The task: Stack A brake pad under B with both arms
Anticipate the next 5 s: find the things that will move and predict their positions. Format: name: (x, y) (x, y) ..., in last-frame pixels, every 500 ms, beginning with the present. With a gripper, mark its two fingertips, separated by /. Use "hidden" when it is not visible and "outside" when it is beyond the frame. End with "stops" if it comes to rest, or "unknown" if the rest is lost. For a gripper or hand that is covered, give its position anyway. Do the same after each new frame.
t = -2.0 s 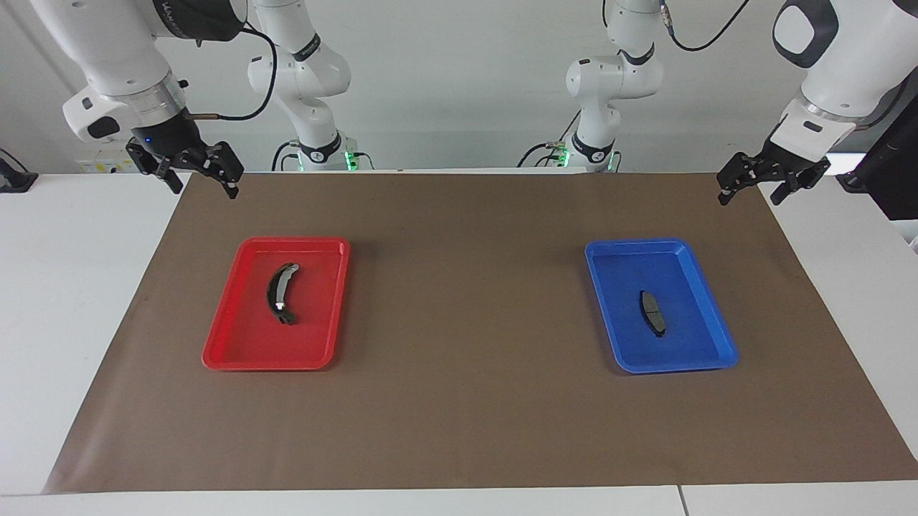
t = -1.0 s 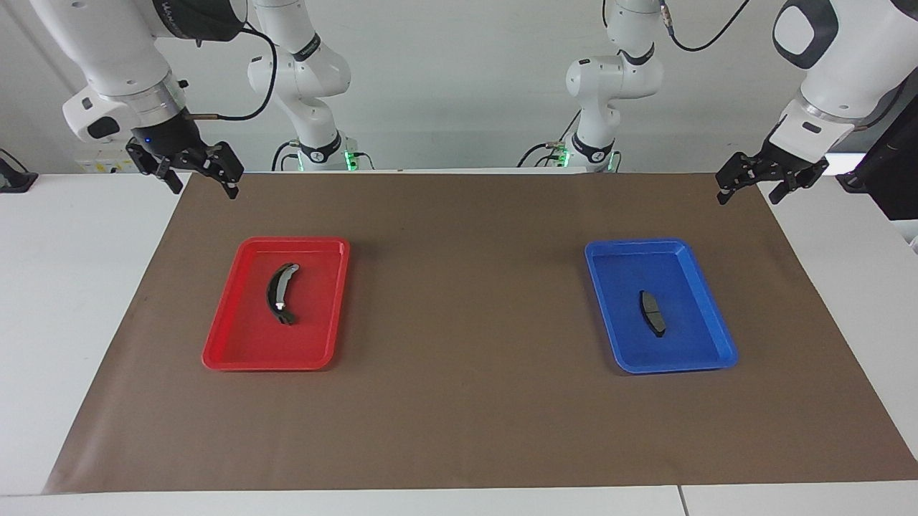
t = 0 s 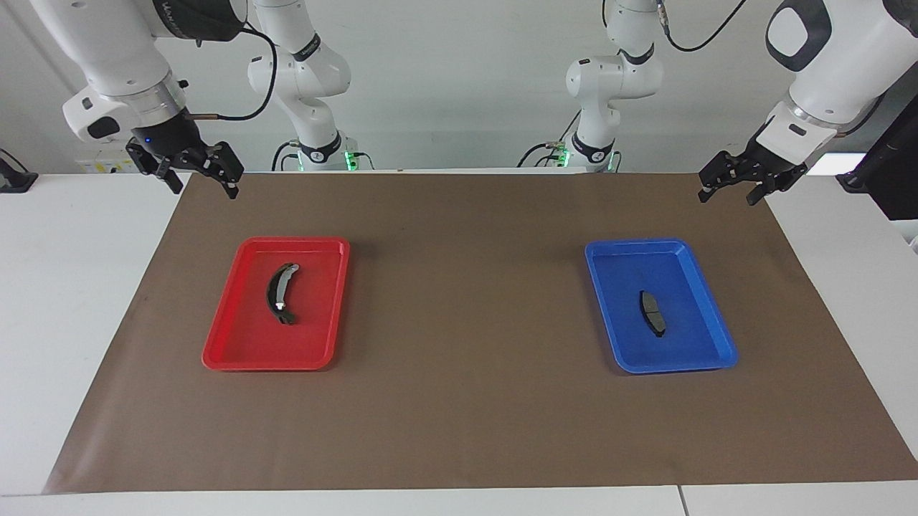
curved black and silver brake shoe: (283, 294) (283, 294) (283, 294) (283, 294) (283, 294) (283, 294) (283, 294) (281, 294) (275, 291) (273, 287) (312, 287)
flat dark gray brake pad: (653, 312) (653, 312) (653, 312) (653, 312) (653, 312) (639, 310) (593, 303) (510, 312) (482, 315) stops
robot's left gripper: (706, 198)/(751, 200) (707, 221)/(754, 223) (674, 278)/(716, 278) (645, 305)/(682, 304) (638, 312)/(660, 310) (650, 303)/(666, 302) (595, 295)/(612, 295) (494, 310)/(511, 310) (470, 312)/(486, 312) (462, 313)/(496, 313) (516, 315)/(557, 311)
robot's right gripper: (179, 189)/(231, 194) (180, 189)/(231, 194) (180, 190)/(231, 194) (200, 223)/(248, 226) (237, 272)/(278, 274) (250, 287)/(289, 286) (256, 293)/(293, 292) (268, 296)/(286, 295) (263, 293)/(281, 292) (261, 287)/(280, 287) (299, 287)/(319, 285)

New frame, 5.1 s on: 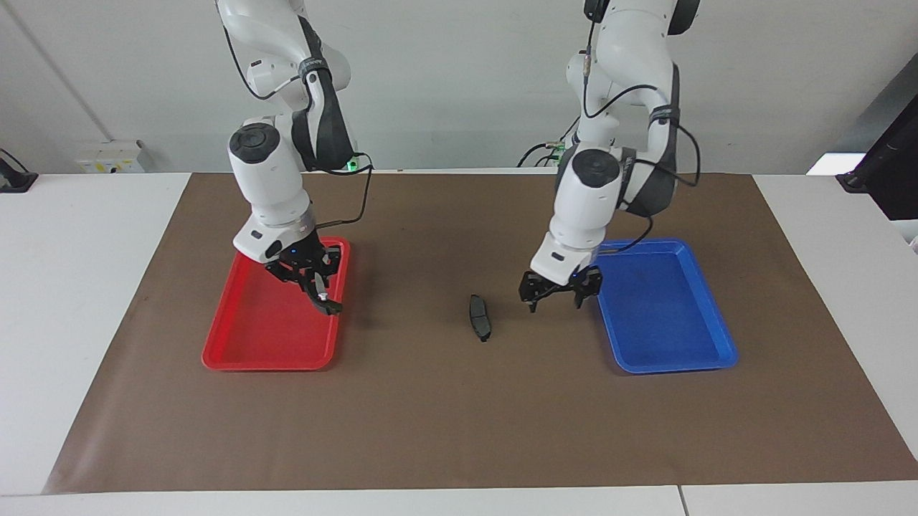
curved black and silver brake shoe: (318, 287) (397, 301) (441, 316) (463, 317) (476, 315) stops
robot's left gripper: (536, 308)/(577, 304) (637, 254)/(682, 253) (676, 215)/(723, 217) (681, 212)/(729, 216) (683, 212)/(731, 216) (692, 215)/(739, 217) (700, 213)/(747, 214) (708, 212)/(756, 213) stops
robot's right gripper: (307, 289)/(327, 286) (380, 301)/(399, 298) (431, 318)/(449, 316) (455, 318)/(473, 316) (459, 320)/(477, 317) (461, 323)/(479, 320) (461, 323)/(479, 321) (461, 324)/(479, 322) (449, 322)/(487, 316) (426, 315)/(467, 313) (315, 275)/(361, 282)

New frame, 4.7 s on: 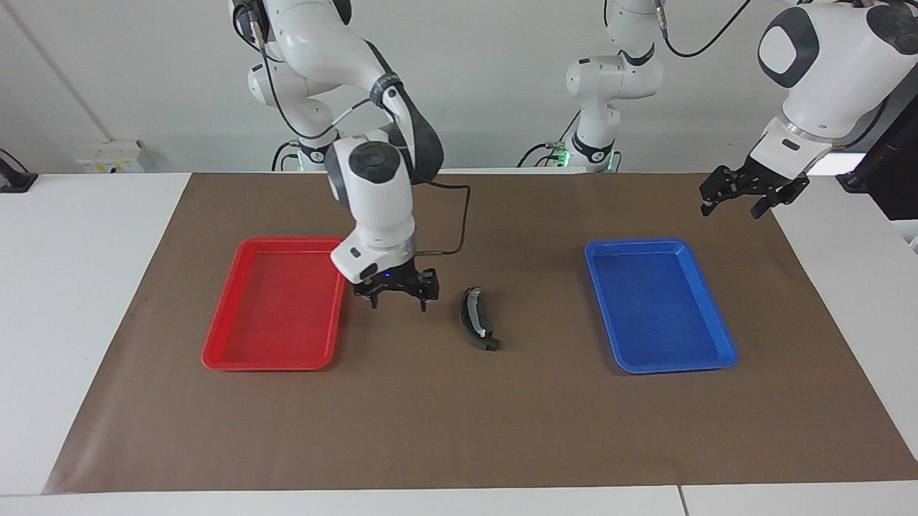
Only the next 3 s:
robot's right gripper: (377, 305)/(422, 308) (281, 252)/(327, 259) (194, 195)/(243, 202) (176, 181)/(227, 188) (180, 179)/(231, 185) (179, 163)/(230, 169) (179, 164)/(230, 170)

